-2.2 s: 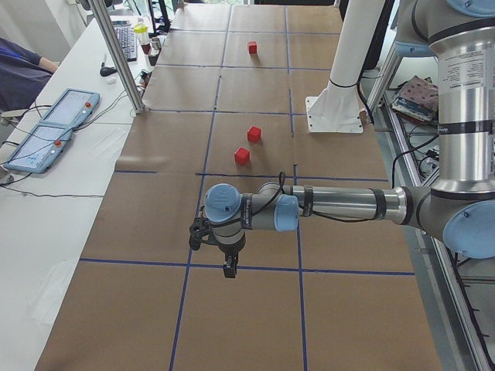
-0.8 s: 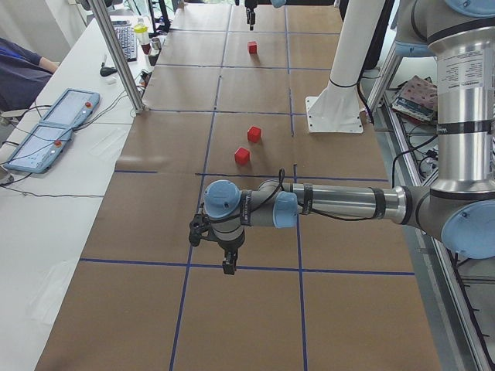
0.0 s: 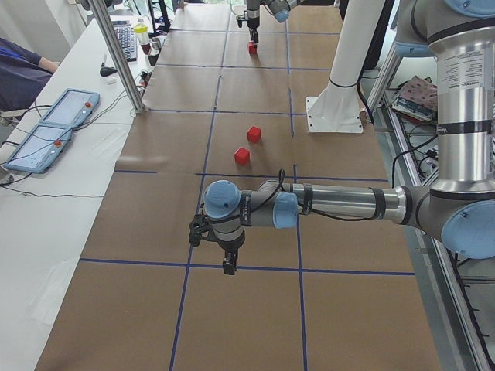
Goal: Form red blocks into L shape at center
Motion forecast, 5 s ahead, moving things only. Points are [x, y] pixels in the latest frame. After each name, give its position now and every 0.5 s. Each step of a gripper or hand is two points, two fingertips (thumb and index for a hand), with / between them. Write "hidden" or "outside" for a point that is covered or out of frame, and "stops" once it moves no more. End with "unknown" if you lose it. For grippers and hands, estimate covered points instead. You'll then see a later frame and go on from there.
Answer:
red cube: [252, 47] [252, 47] [249, 49] [244, 52] [244, 72] [246, 100] [248, 104] [250, 109] stops
robot's left gripper: [233, 269]/[237, 242] [233, 269]/[238, 242] [233, 269]/[237, 242] [233, 269]/[237, 242] [233, 269]/[237, 242] [233, 270]/[238, 243] [233, 270]/[238, 243] [233, 270]/[238, 243] [233, 270]/[238, 243] [232, 267]/[237, 240] [220, 255]/[227, 229]
robot's right gripper: [256, 52]/[253, 45] [256, 57]/[254, 51] [255, 55]/[253, 51] [246, 60]/[245, 55] [244, 87]/[244, 81] [249, 110]/[250, 103] [252, 118]/[252, 111] [253, 119]/[254, 112] [247, 112]/[249, 102] [228, 86]/[230, 78] [214, 52]/[214, 45]

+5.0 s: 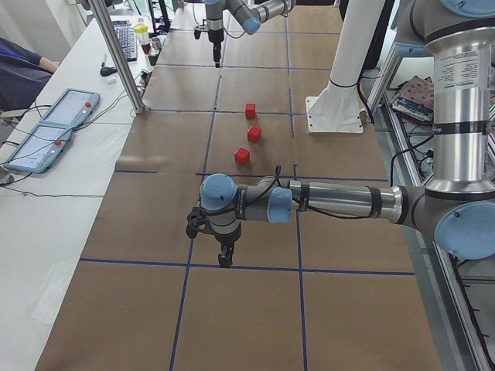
red cube: [254, 134] hidden hidden hidden hidden [254, 134] [254, 134] [254, 134] [247, 128] [241, 121] [240, 117]
robot's left gripper: [220, 255]/[227, 229] [199, 235]/[210, 212] [195, 214]/[208, 192] [208, 164]/[220, 147] [231, 134]/[239, 120] [245, 130]/[251, 117] [247, 137]/[253, 124] [249, 141]/[255, 129] [248, 138]/[252, 129] [238, 127]/[240, 120] [233, 118]/[233, 111]
robot's right gripper: [214, 52]/[214, 45] [226, 22]/[223, 15] [251, 4]/outside [260, 2]/outside stops

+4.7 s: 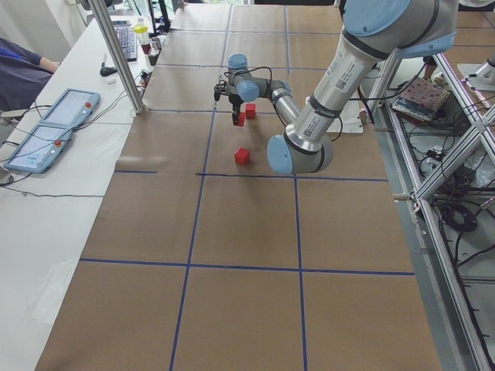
robot's left gripper: [235, 124]/[236, 116] [233, 116]/[233, 109] [238, 115]/[238, 108] [240, 116]/[240, 109] [240, 116]/[240, 109] [241, 116]/[240, 109] [241, 116]/[240, 109] [241, 116]/[240, 109] [241, 116]/[240, 107] [236, 113]/[235, 101] [227, 127]/[231, 114]

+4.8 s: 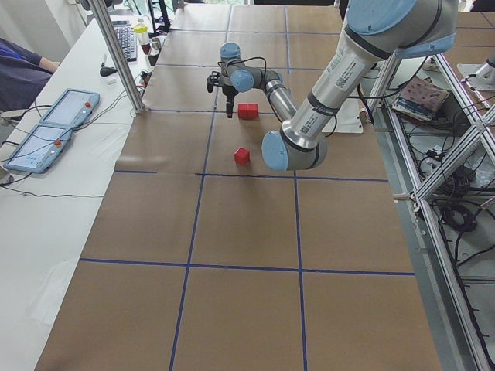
red cube: [242, 156] [242, 156] [242, 156] [242, 156] [242, 155] [243, 154] [242, 147] [238, 129] [236, 122] stops
robot's left gripper: [229, 120]/[232, 107] [228, 144]/[235, 130] [230, 157]/[239, 143] [234, 159]/[242, 145] [237, 160]/[245, 147] [238, 159]/[243, 151] [234, 144]/[236, 136] [237, 135]/[232, 127] [239, 125]/[229, 121] [241, 126]/[230, 127] [244, 125]/[234, 127]

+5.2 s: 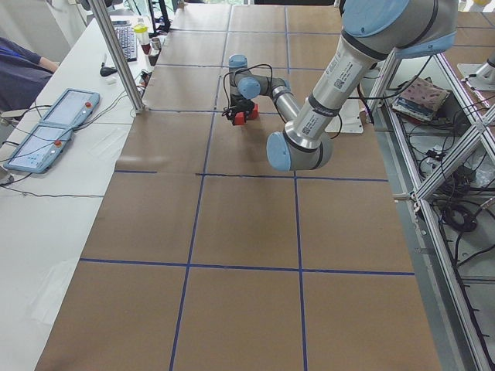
robot's left gripper: [245, 123]/[234, 126] [244, 121]/[234, 124] [246, 122]/[236, 124] [246, 122]/[236, 124] [248, 122]/[238, 124] [248, 122]/[238, 124] [249, 122]/[239, 124] [250, 121]/[238, 123] [253, 112]/[236, 114] [256, 111]/[237, 108] [245, 127]/[229, 118]

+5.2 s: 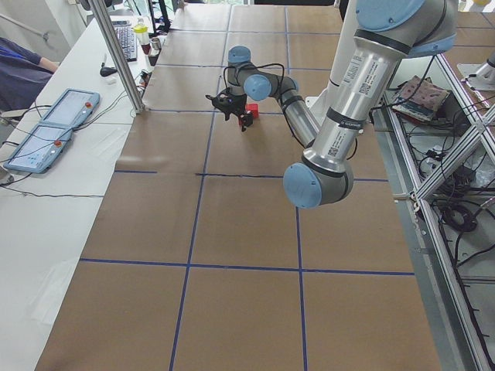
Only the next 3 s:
person's hand: outside outside outside [56, 66]/[52, 76] [47, 54]/[43, 61] [33, 36]/[30, 38] [19, 17]/[17, 15]
robot's left gripper: [242, 136]/[228, 125] [231, 162]/[226, 147] [223, 200]/[226, 181] [226, 254]/[233, 229] [228, 266]/[236, 239] [232, 269]/[239, 241] [230, 264]/[237, 237]

